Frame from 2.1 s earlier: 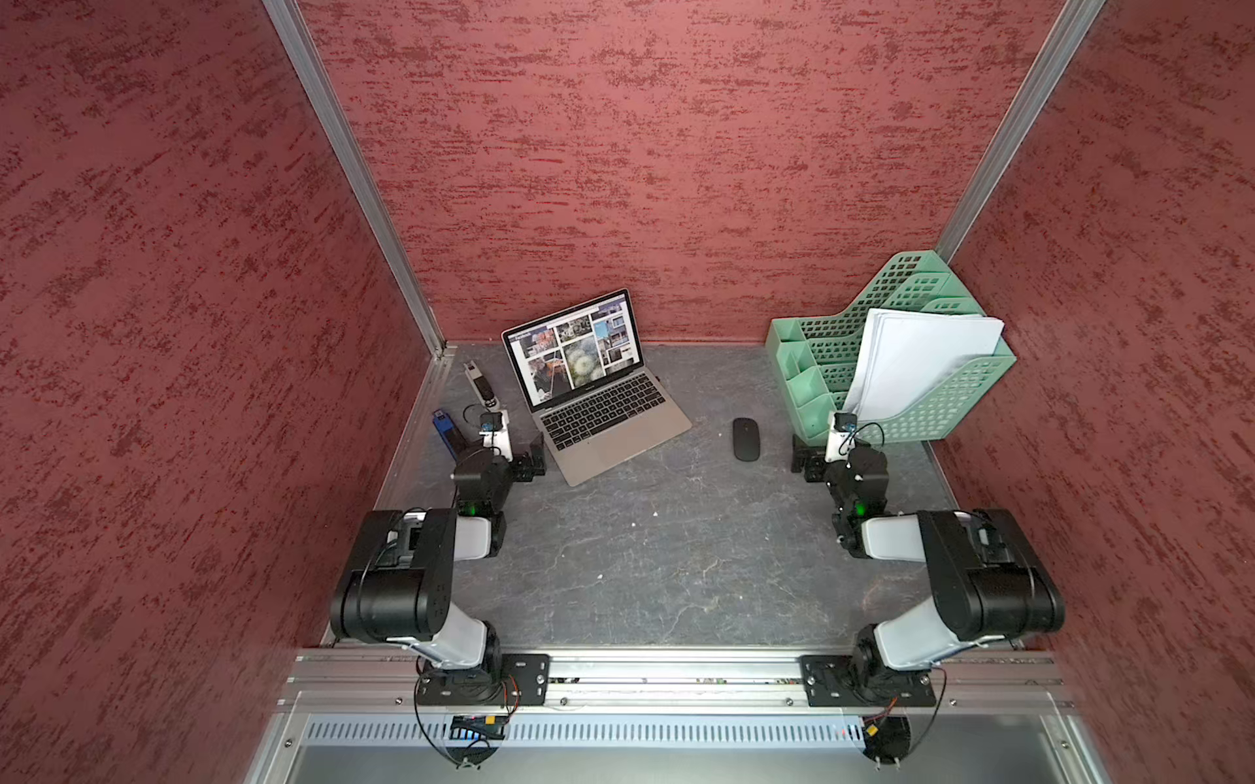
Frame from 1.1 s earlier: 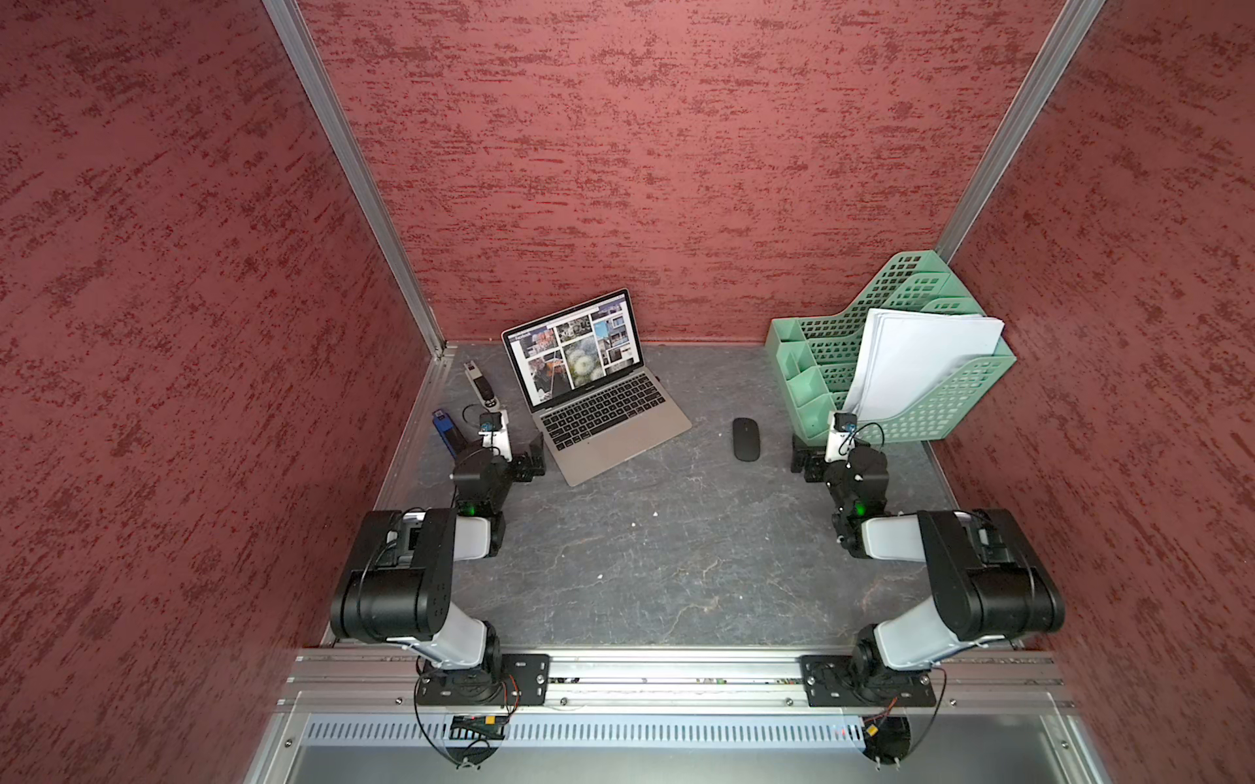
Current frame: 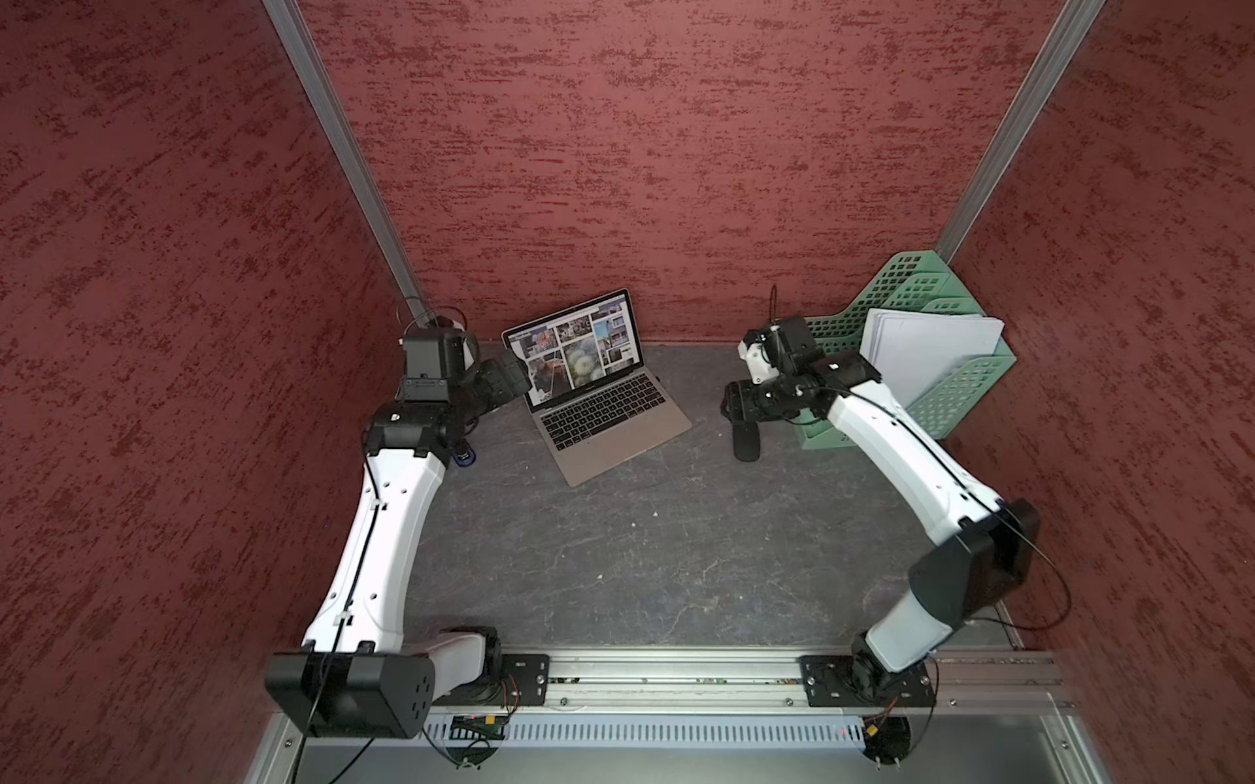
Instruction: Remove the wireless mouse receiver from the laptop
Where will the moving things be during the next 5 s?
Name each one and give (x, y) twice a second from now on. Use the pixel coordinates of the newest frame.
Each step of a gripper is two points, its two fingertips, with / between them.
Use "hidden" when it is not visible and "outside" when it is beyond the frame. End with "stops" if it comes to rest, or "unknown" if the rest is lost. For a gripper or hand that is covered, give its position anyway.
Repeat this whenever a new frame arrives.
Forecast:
black wireless mouse: (745, 439) (745, 439) (745, 439) (745, 439) (745, 439) (745, 439) (745, 441) (741, 444) (690, 441) (669, 447) (664, 452)
robot's left gripper: (477, 391)/(524, 366) (487, 442)/(529, 410) (504, 450)/(538, 415) (507, 449)/(542, 415) (505, 450)/(542, 417) (506, 450)/(544, 418) (507, 452)/(546, 420) (520, 443)/(560, 414) (598, 453)/(627, 421) (630, 459)/(659, 427) (642, 452)/(664, 427)
robot's right gripper: (723, 409)/(756, 407) (689, 391)/(714, 387) (698, 412)/(735, 400) (729, 434)/(771, 425) (731, 444)/(774, 445) (732, 443)/(765, 445) (733, 445)/(759, 448) (732, 453)/(758, 452) (678, 464)/(697, 446) (665, 466)/(683, 447) (660, 472)/(677, 453)

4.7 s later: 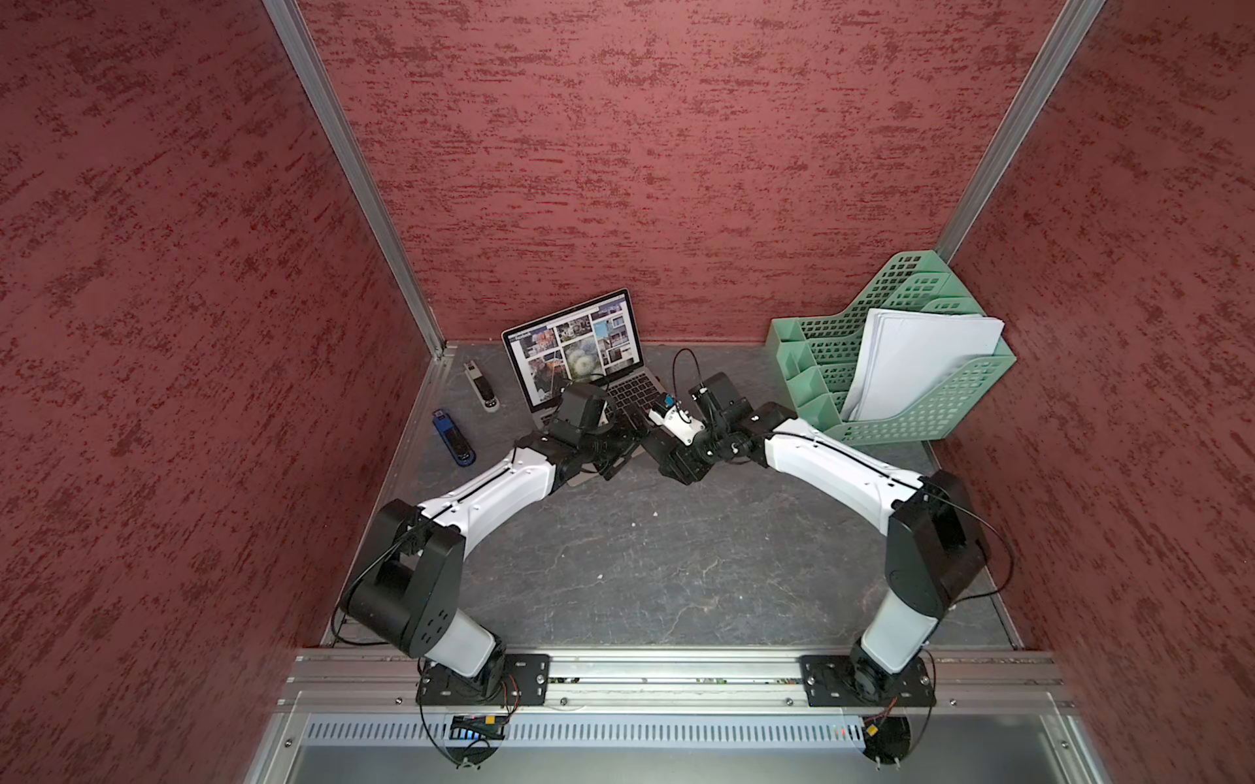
robot's left gripper: (631, 456)/(660, 424) (646, 447)/(662, 428) (650, 447)/(662, 432) (652, 445)/(661, 435) (654, 438)/(662, 430) (649, 445)/(657, 436) (653, 454)/(660, 444) (657, 455)/(664, 445) (654, 457)/(661, 447) (649, 465)/(661, 446) (623, 472)/(657, 437)
robot's right gripper: (661, 471)/(678, 452) (658, 473)/(675, 454) (655, 475)/(672, 456) (654, 474)/(670, 456) (647, 486)/(671, 446) (666, 497)/(693, 453) (658, 479)/(678, 448) (662, 471)/(678, 446) (660, 470)/(673, 449) (662, 467)/(670, 453) (671, 477)/(679, 465)

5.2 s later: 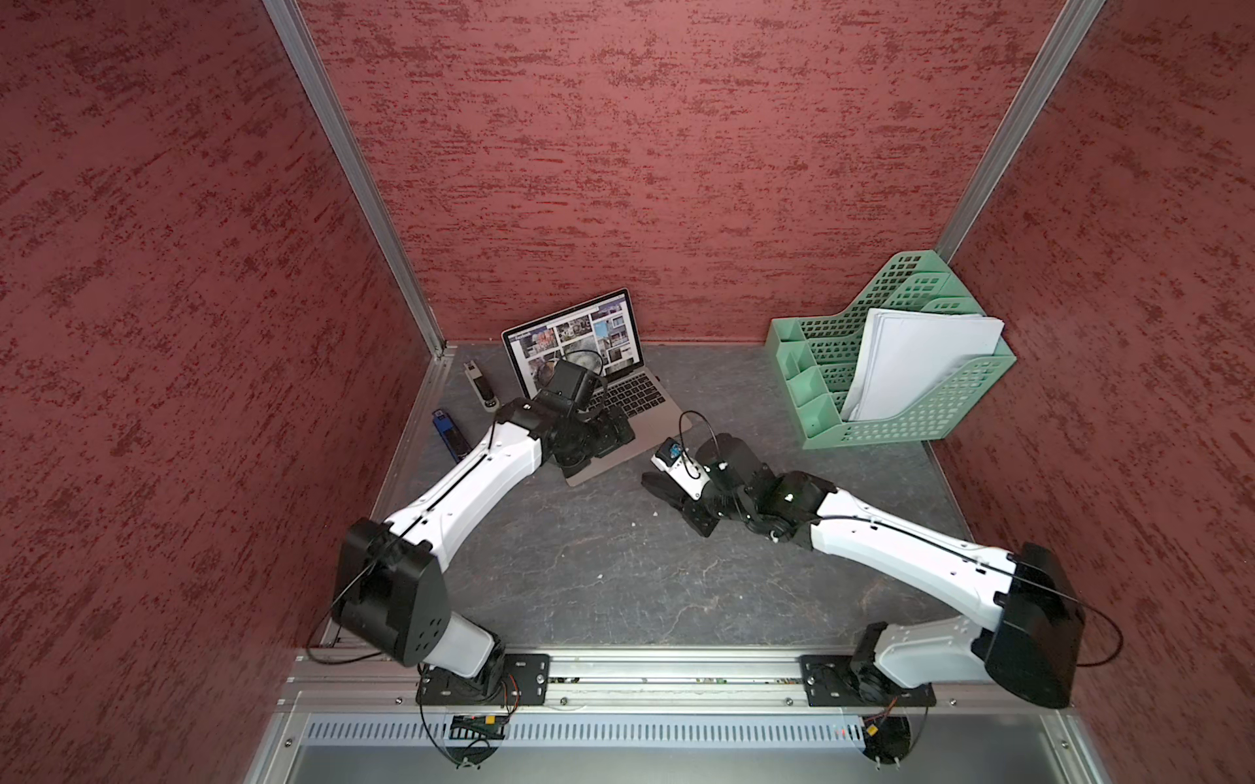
black wireless mouse: (667, 488) (665, 559) (667, 565) stops
robot's left gripper: (590, 460)/(632, 435) (554, 445)/(605, 433) (543, 446)/(595, 436) (542, 444)/(595, 436) (525, 442)/(580, 433) (488, 438)/(529, 408) (506, 423)/(535, 388) (499, 420)/(518, 392) (503, 401)/(504, 400) (513, 401)/(513, 400) (528, 398)/(529, 398)
robot's right gripper: (670, 502)/(678, 490) (666, 568)/(674, 565) (669, 574)/(677, 572) (664, 571)/(687, 566) (685, 526)/(722, 514) (677, 391)/(708, 385) (664, 383)/(687, 381) (682, 389)/(683, 389) (686, 394)/(687, 394) (682, 403)/(683, 403) (682, 420)/(683, 420)

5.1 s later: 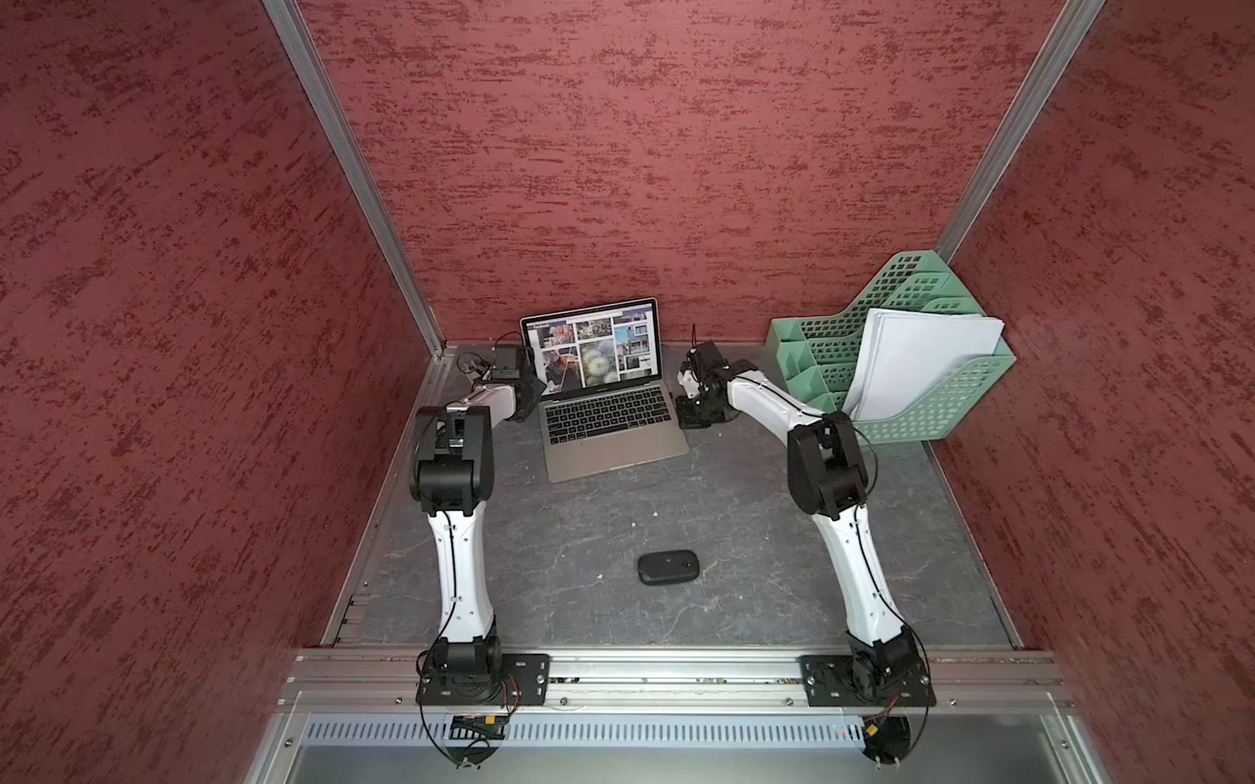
open silver laptop: (602, 390) (622, 396) (622, 396) (622, 396) (623, 396) (629, 396) (635, 396) stops
robot's left gripper: (532, 396)/(533, 396) (559, 393)/(559, 393) (551, 400)/(552, 399) (541, 420)/(542, 419) (547, 425)/(547, 425) (557, 436)/(558, 436) (604, 451)/(604, 450) (581, 429)/(583, 428) (544, 439)/(554, 434) (550, 447)/(558, 443) (564, 450)/(572, 446)
robot's right gripper: (683, 425)/(684, 425) (690, 443)/(691, 443) (692, 447)/(693, 447) (706, 457)/(707, 457) (697, 447)/(697, 447) (699, 447)/(700, 447) (710, 446)/(711, 446) stops

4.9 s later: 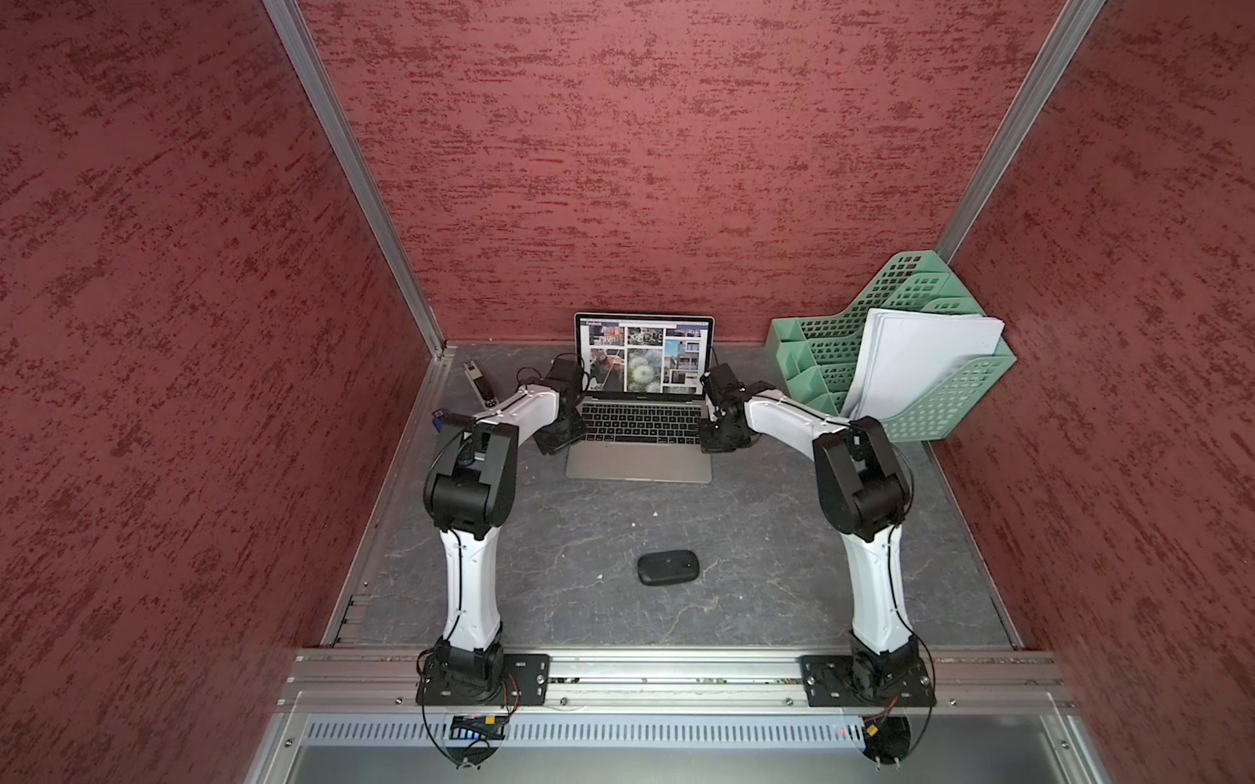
robot's left gripper: (561, 449)/(569, 445) (572, 451)/(581, 448) (560, 458)/(583, 449) (548, 392)/(595, 380) (547, 367)/(598, 374) (546, 385)/(590, 390) (575, 374)/(609, 388) (571, 378)/(606, 388) (566, 385)/(603, 382) (569, 463)/(608, 448) (556, 478)/(597, 473)
robot's right gripper: (716, 446)/(717, 446) (724, 443)/(725, 443) (728, 443)/(732, 443) (739, 388)/(786, 375) (743, 429)/(759, 378) (742, 433)/(743, 399) (739, 438)/(735, 412) (734, 429)/(730, 404) stops

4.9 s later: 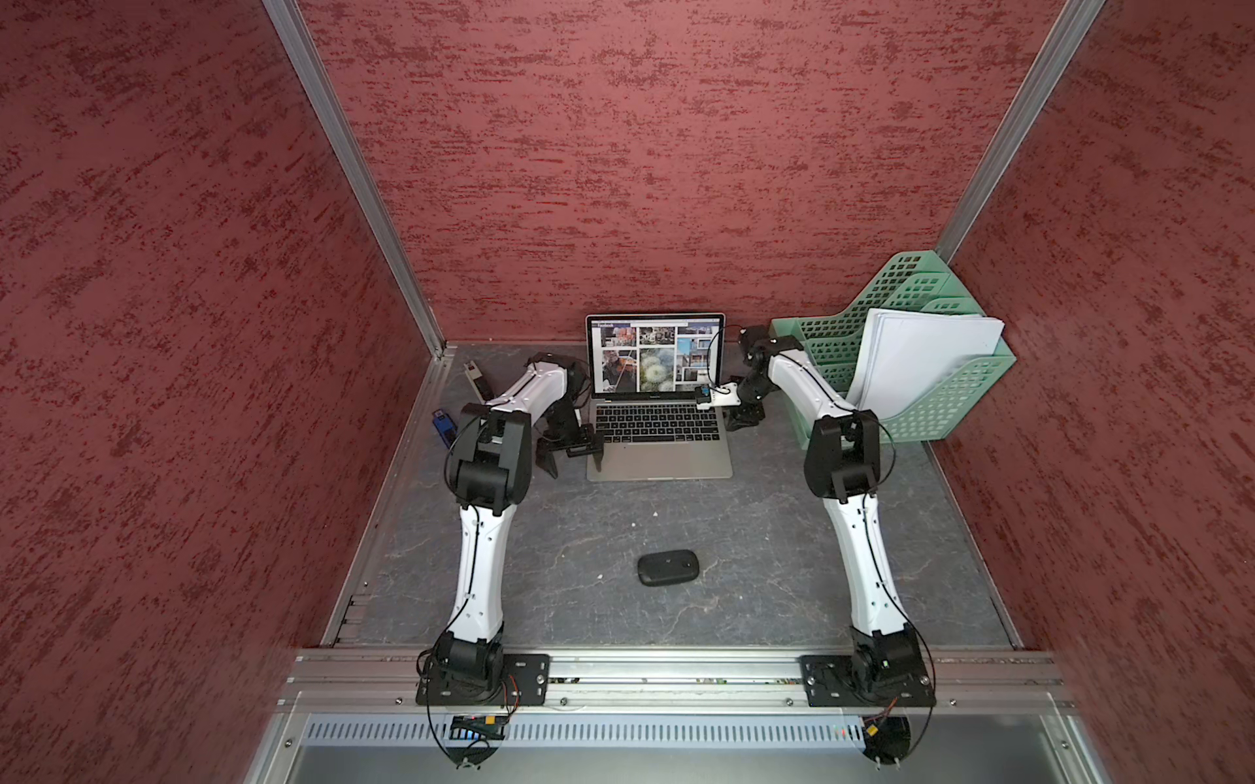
tiny black USB receiver: (724, 412) (724, 412) (724, 412) (724, 412) (724, 412) (736, 414) (750, 423) hidden hidden hidden hidden
robot's left gripper: (557, 476)/(599, 470) (557, 477)/(596, 472) (557, 477)/(595, 471) (558, 478)/(596, 472) (558, 478)/(596, 472) (558, 478)/(596, 472) (554, 455)/(598, 454) (552, 403)/(603, 402) (587, 464)/(629, 482) (603, 479)/(643, 505) (607, 487)/(645, 522)
robot's right gripper: (734, 429)/(730, 408) (731, 424)/(728, 410) (728, 420)/(727, 412) (728, 418)/(727, 413) (732, 419)/(731, 414) (746, 418)/(745, 414) (758, 431)/(758, 426) (745, 435)/(747, 428) (708, 536)/(709, 528) (696, 566)/(696, 558) (691, 568)/(690, 561)

